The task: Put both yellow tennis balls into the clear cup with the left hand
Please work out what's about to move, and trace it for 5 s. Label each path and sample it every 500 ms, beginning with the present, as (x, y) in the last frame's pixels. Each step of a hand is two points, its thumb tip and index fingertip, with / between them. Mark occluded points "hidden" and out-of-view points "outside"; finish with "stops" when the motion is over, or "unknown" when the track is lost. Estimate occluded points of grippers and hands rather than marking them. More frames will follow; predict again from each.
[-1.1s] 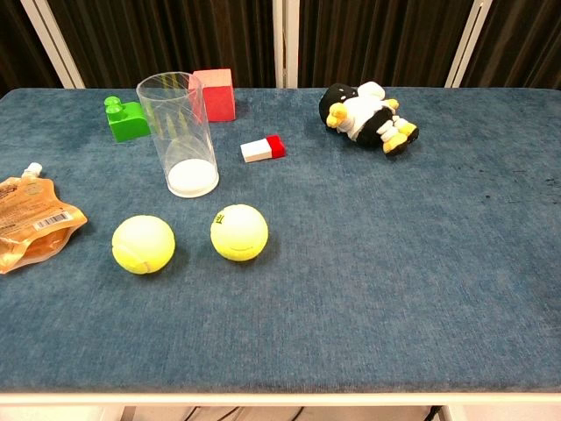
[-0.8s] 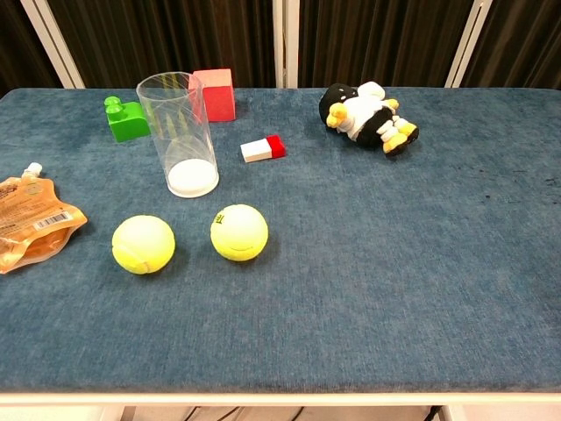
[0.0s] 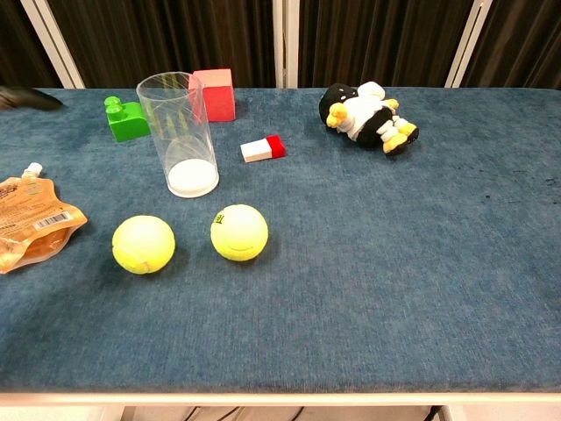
yellow tennis ball: (144, 245) (144, 245) (144, 245) (128, 215) (114, 73) (141, 43) (178, 138) (185, 166) stops
left robot hand: (0, 219)/(63, 106) (110, 281)/(173, 174) (131, 285)/(173, 225) (127, 248)/(157, 193) (123, 108)/(135, 40) (151, 73)/(156, 9) (159, 81)/(169, 2) (184, 128)/(238, 12) (221, 226)/(293, 143) (209, 258)/(275, 189) (212, 275)/(267, 222)

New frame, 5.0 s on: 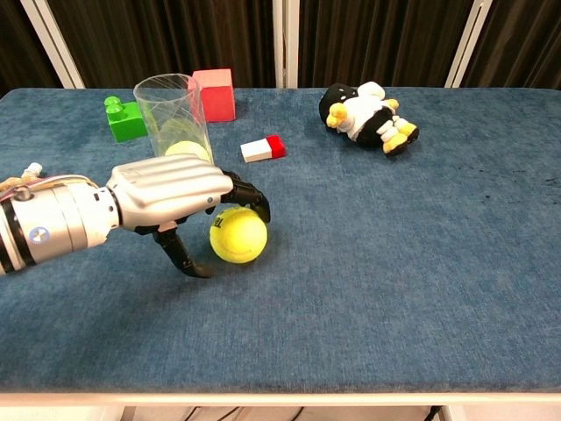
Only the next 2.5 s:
yellow tennis ball with black logo: (238, 235) (233, 225) (202, 60) (159, 58) (166, 96) (175, 120)
left robot hand: (212, 275)/(267, 222) (223, 254)/(259, 209) (198, 98)/(230, 31) (155, 85)/(179, 23) (146, 98)/(175, 21) outside

